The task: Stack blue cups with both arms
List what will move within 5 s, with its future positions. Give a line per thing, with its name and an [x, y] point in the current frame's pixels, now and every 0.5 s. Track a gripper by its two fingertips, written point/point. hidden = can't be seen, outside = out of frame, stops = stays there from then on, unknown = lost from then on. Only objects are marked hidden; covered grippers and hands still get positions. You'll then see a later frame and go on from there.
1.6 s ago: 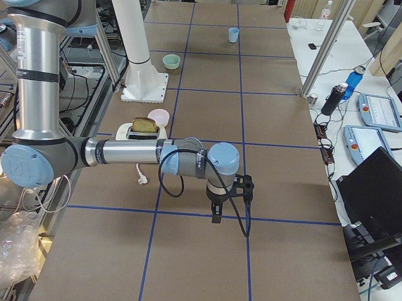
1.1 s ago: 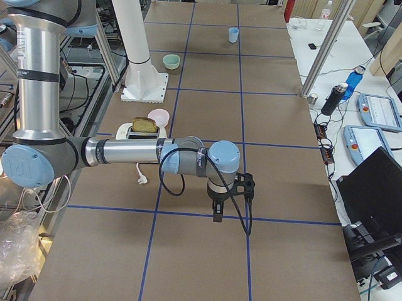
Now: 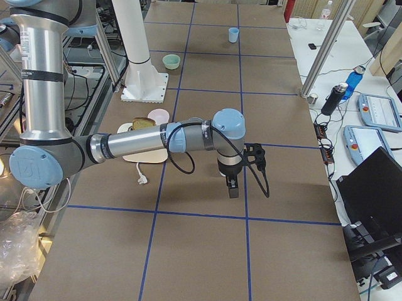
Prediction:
light blue cup: [234, 35] [234, 35] [234, 35] [234, 35] [234, 35] [235, 34] [234, 39] [225, 62] [218, 78] [217, 83] [216, 84]
robot's left gripper: outside outside [240, 3]/[236, 8] [238, 19]/[236, 25] [237, 28]/[235, 32] [236, 30]/[236, 31] [238, 31]/[238, 32] [229, 57]/[229, 58] [217, 76]/[217, 77] stops
robot's right gripper: [229, 174]/[232, 196] [239, 166]/[245, 187] [242, 159]/[248, 179] stops

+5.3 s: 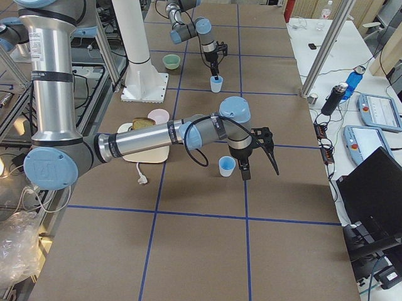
light blue cup: [227, 166] [227, 166] [227, 166] [227, 166] [227, 166] [227, 166] [227, 166] [226, 159] [233, 130] [231, 96] [226, 69]
robot's left gripper: [218, 75]/[217, 79] [225, 52]/[223, 59] [243, 17]/[239, 24] outside outside outside outside outside outside outside outside
robot's right gripper: [242, 158]/[246, 178] [243, 155]/[248, 175] [238, 147]/[243, 166] [230, 152]/[234, 170] [224, 159]/[228, 176] [223, 165]/[227, 179] [227, 170]/[230, 179] [229, 165]/[229, 166] [234, 135]/[234, 136] [235, 90]/[235, 91] [225, 71]/[225, 71]

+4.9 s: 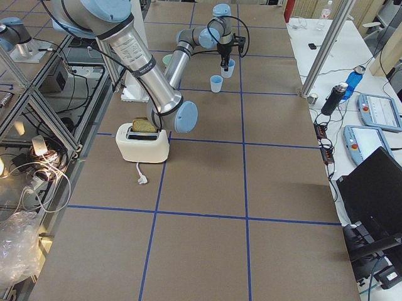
light blue cup: [227, 68] [222, 72] [218, 73] [217, 76] [217, 80] stops
robot's right gripper: [226, 72]/[226, 72] [220, 75]/[220, 75] [216, 75]/[216, 75] [216, 74]/[216, 76] [228, 68]/[225, 77] [253, 87]/[254, 99] [256, 134]/[262, 151] [224, 183]/[226, 204] [211, 193]/[210, 215] stops

